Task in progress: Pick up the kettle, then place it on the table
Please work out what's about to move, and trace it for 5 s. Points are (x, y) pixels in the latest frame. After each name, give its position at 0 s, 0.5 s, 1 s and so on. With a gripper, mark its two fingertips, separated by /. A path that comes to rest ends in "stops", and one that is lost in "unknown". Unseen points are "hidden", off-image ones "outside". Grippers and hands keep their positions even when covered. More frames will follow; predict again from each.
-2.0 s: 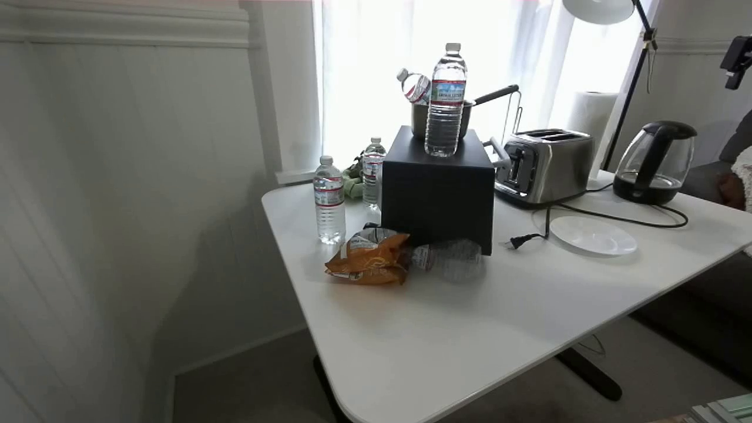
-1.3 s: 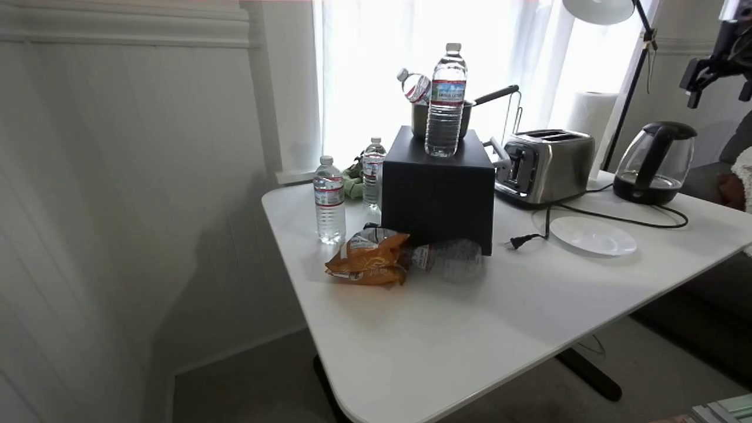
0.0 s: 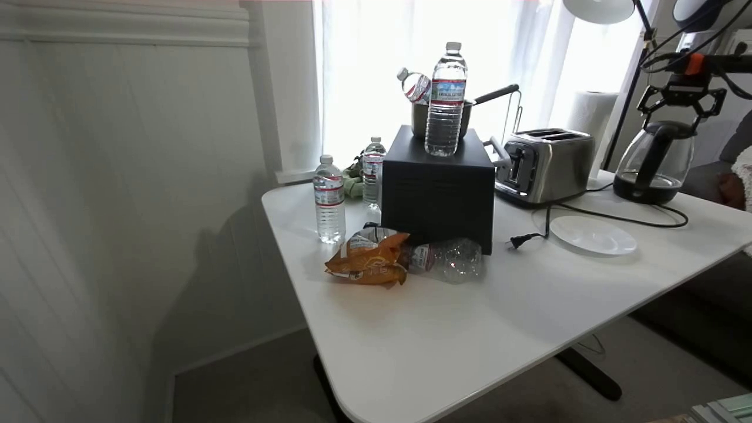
glass kettle with black handle: (654, 163) (654, 163) (654, 163) (654, 163) (653, 162) (652, 158) (650, 154) (650, 149) (654, 146) (661, 150) (660, 158)
gripper: (689, 133)/(646, 130) (680, 144)/(638, 141) (681, 147)/(639, 145) (670, 148)/(646, 146) (669, 149)/(649, 147) (669, 143)/(649, 142) (671, 131)/(651, 129) (674, 130)/(654, 127) (681, 122)/(660, 119) (695, 123)/(672, 120) (695, 134)/(672, 131)

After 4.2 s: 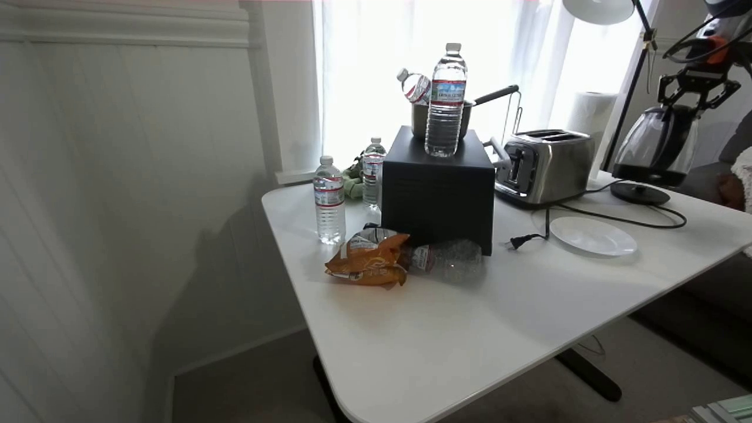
glass kettle with black handle: (657, 146) (665, 152) (655, 161) (645, 171) (637, 176) (633, 177) stops
gripper: (686, 124)/(665, 121) (698, 127)/(675, 124) (694, 141)/(671, 139) (674, 152)/(653, 149) (666, 160)/(645, 157) (662, 165)/(642, 163) (661, 164)/(641, 162) (663, 163)/(643, 162) (663, 165)/(644, 164) (670, 191)/(651, 190) (697, 189)/(670, 189)

